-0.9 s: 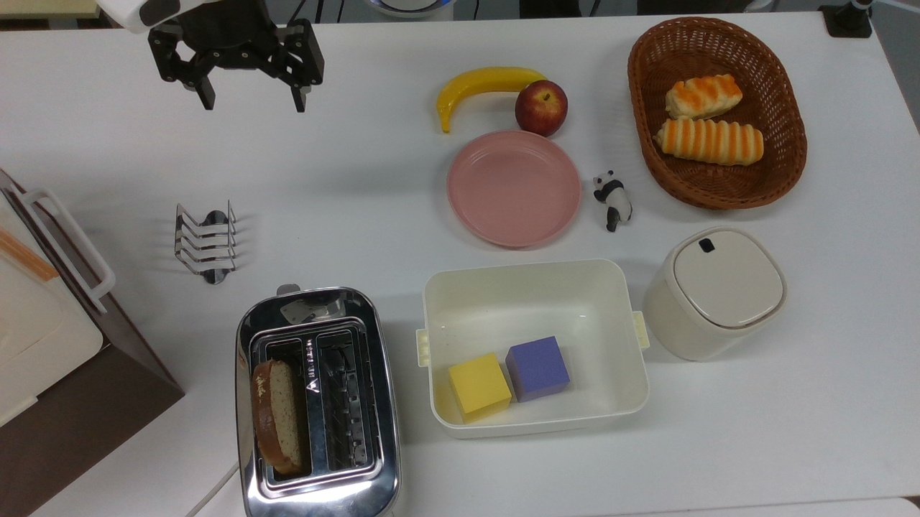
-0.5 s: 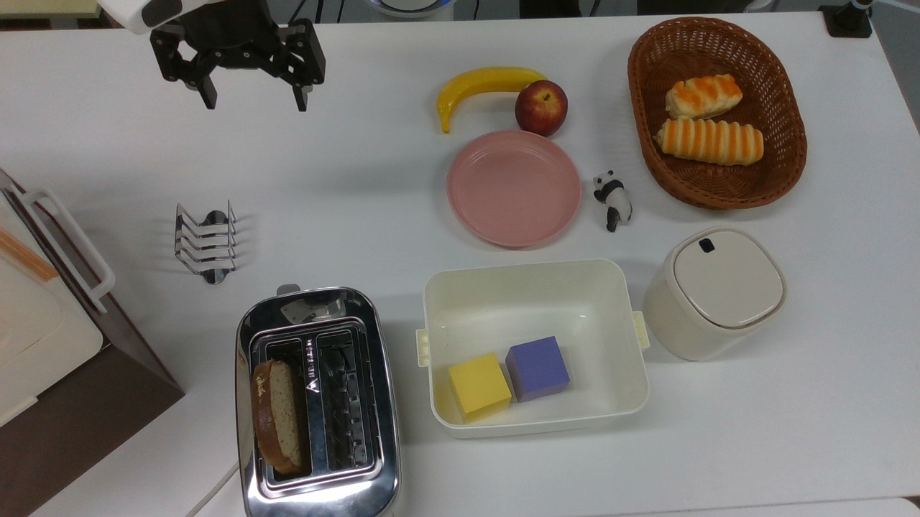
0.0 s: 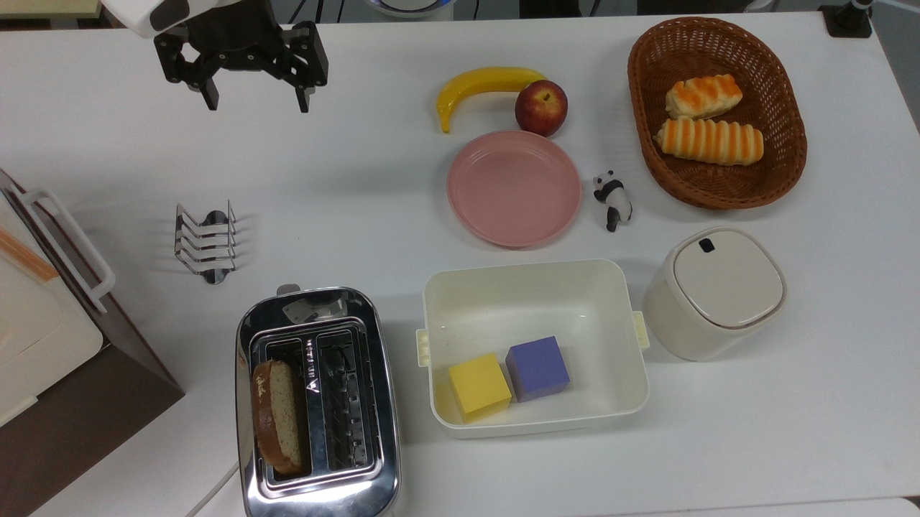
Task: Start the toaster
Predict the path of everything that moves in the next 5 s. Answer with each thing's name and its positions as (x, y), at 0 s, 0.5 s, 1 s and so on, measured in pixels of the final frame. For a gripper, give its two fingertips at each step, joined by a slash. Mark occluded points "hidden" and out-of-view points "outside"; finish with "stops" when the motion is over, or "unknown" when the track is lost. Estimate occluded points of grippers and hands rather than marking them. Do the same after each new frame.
gripper: (219, 106)/(301, 108) (246, 125)/(289, 126) (264, 160)/(265, 160) (265, 210)/(266, 210) (268, 261)/(269, 261) (280, 280)/(281, 280) (290, 296)/(290, 296) (298, 310)/(299, 310) (299, 312)/(300, 312) (276, 296)/(277, 296) (258, 245)/(265, 245)

